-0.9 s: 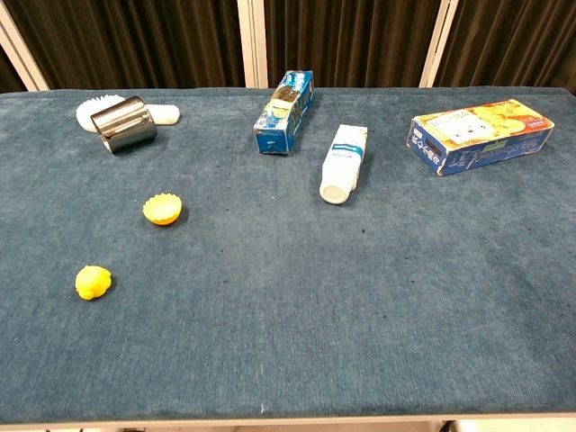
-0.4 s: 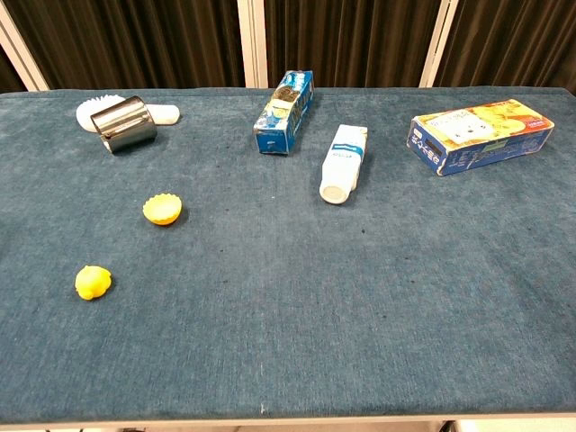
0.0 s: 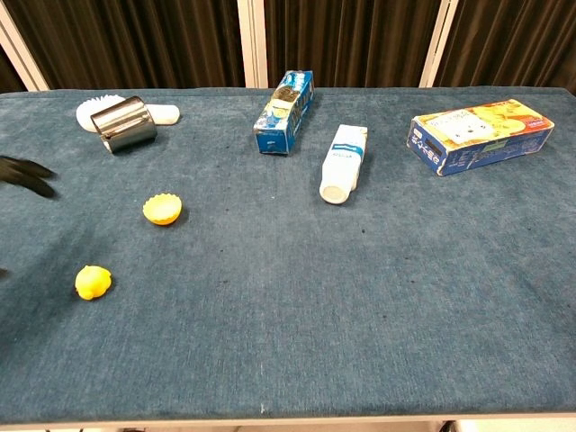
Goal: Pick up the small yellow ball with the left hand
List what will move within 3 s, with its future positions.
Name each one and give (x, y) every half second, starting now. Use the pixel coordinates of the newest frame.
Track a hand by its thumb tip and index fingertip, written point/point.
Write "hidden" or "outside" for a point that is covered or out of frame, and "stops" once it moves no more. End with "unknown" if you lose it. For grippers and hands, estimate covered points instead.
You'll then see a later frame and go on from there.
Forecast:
small yellow rubber duck: (93, 282) (93, 282) (94, 279) (114, 242) (159, 203) (162, 198) (163, 203)
left robot hand: (6, 273)/(55, 195) (71, 297)/(104, 248) (83, 293)/(104, 259) (107, 257)/(122, 228) (153, 217)/(167, 191) (157, 212)/(168, 187) (148, 209)/(167, 182)

